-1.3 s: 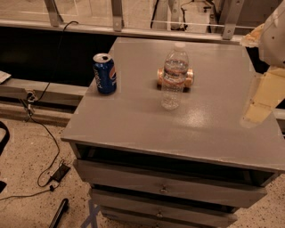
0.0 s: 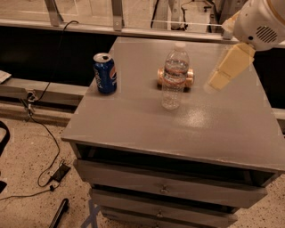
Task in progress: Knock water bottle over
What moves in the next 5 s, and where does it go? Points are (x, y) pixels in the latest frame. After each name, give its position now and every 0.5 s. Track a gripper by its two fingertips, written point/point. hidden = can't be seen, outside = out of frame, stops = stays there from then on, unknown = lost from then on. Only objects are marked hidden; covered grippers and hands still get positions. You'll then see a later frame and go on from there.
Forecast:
clear plastic water bottle: (175, 77) (175, 77) (175, 77) (175, 77) (175, 77) (175, 77) (175, 77) (177, 74) (181, 71) (194, 65) (198, 64)
robot gripper with yellow fingers: (208, 89)/(224, 26) (195, 82)/(218, 26) (183, 76)/(213, 26) (175, 77)/(204, 31) (167, 78)/(195, 36) (167, 81)/(193, 43) (168, 81)/(192, 49) (170, 75)/(183, 55) (175, 71)/(185, 55) (187, 66)/(196, 50) (188, 70)/(195, 51)

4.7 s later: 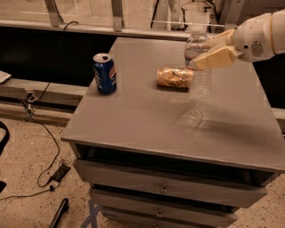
clear plastic water bottle: (198, 63) (199, 65) (201, 70) (203, 77) (204, 89) (204, 101) (201, 110) (201, 109) stops
robot gripper with yellow fingers: (191, 65)/(199, 48) (189, 72)/(194, 53) (193, 77)/(193, 58) (195, 84)/(193, 66) (196, 97)/(193, 79) (196, 109)/(194, 90) (193, 119)/(191, 100) (192, 119)/(190, 99) (191, 121)/(189, 95) (204, 122)/(198, 84) (217, 122)/(207, 74)

